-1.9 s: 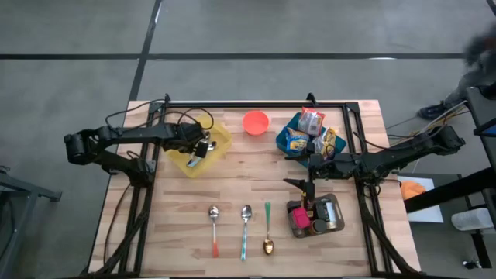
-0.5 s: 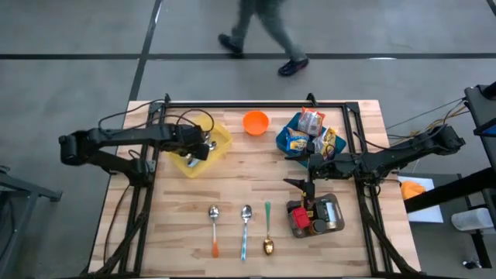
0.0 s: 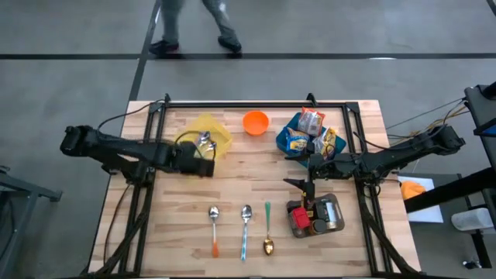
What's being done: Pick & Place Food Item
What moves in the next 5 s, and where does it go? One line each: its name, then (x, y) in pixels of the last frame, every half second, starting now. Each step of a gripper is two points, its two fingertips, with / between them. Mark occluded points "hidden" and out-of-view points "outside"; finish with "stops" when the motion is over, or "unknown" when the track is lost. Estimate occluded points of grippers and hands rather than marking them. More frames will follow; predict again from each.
orange-handled spoon: (215, 231) (215, 231) (215, 231) (215, 231) (215, 231) (215, 229) (214, 223) (212, 215) (206, 195) (195, 164) (196, 152)
robot's left gripper: (196, 164)/(205, 165) (199, 203)/(208, 205) (210, 219)/(219, 222) (210, 221)/(219, 222) (212, 219)/(219, 220) (215, 219)/(216, 219) (215, 219)/(215, 219) (211, 211)/(211, 211) (208, 181)/(208, 181) (191, 145)/(191, 145) (192, 126)/(192, 126)

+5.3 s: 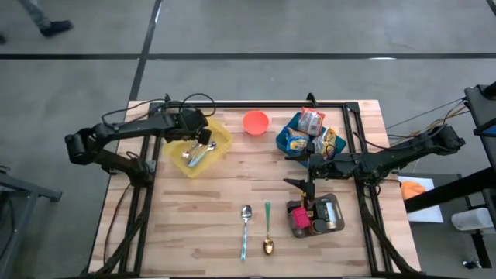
orange-handled spoon: (196, 145) (197, 151) (198, 157) stops
blue-handled spoon: (245, 232) (245, 232) (245, 232) (245, 232) (245, 232) (245, 232) (245, 232) (245, 232) (244, 232) (240, 231) (237, 222)
robot's left gripper: (193, 130)/(193, 130) (191, 133)/(195, 135) (189, 133)/(200, 137) (194, 148)/(203, 149) (205, 172)/(216, 174) (224, 196)/(236, 199) (237, 218)/(249, 221) (236, 225)/(248, 228) (235, 224)/(246, 227) (239, 225)/(241, 225) (241, 225)/(241, 225)

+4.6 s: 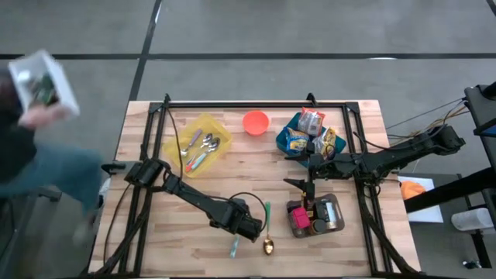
blue-handled spoon: (239, 231) (236, 219) (232, 208) (221, 187) (211, 159) (206, 148) (201, 149) (198, 150) stops
robot's left gripper: (240, 225)/(241, 226) (241, 225)/(241, 225) (237, 206)/(238, 207) (222, 175)/(222, 175) (215, 148)/(215, 148) (202, 132)/(203, 132) (200, 135)/(200, 136) (199, 141)/(201, 142) (197, 140)/(203, 144) (200, 143)/(208, 146) (220, 163)/(227, 165)

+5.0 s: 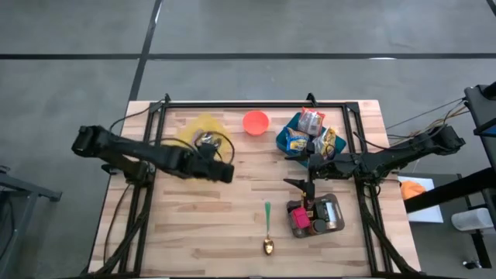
green-handled gold spoon: (268, 229) (268, 229) (268, 229) (268, 229) (263, 228) (241, 222) (228, 217) stops
robot's left gripper: (220, 163)/(227, 165) (239, 194)/(246, 197) (255, 217)/(262, 221) (268, 228)/(275, 231) (270, 232)/(277, 235) (241, 226)/(249, 229) (228, 214)/(235, 220) (223, 210)/(227, 217) (221, 212)/(225, 219) (224, 215)/(226, 219) (226, 217)/(226, 217)

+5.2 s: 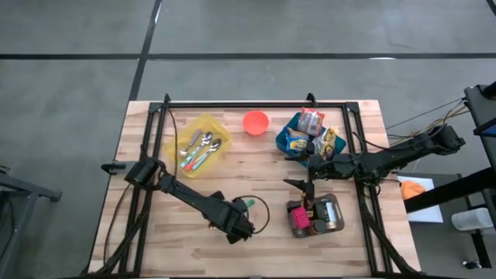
green-handled gold spoon: (231, 215) (234, 195) (227, 174) (219, 157) (209, 156) (202, 146) (202, 149) (202, 151) (202, 151) hidden hidden
robot's left gripper: (228, 217)/(228, 217) (230, 196)/(230, 196) (221, 161)/(221, 161) (219, 159)/(219, 159) (208, 156)/(208, 156) (202, 147)/(202, 147) (198, 151)/(198, 151) (199, 151)/(201, 153) (197, 148)/(201, 151) (213, 149)/(217, 152) (234, 146)/(237, 150)

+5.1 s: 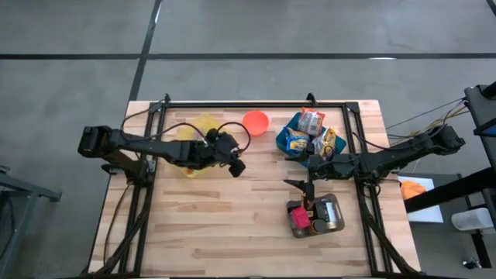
robot's left gripper: (238, 145)/(241, 150) (232, 146)/(235, 151) (207, 147)/(209, 152) (201, 148)/(203, 153) (190, 154)/(192, 160) (187, 149)/(189, 154) (187, 161)/(188, 167) (184, 180)/(184, 187) (194, 162)/(195, 169) (197, 150)/(197, 156) (197, 150)/(197, 156)

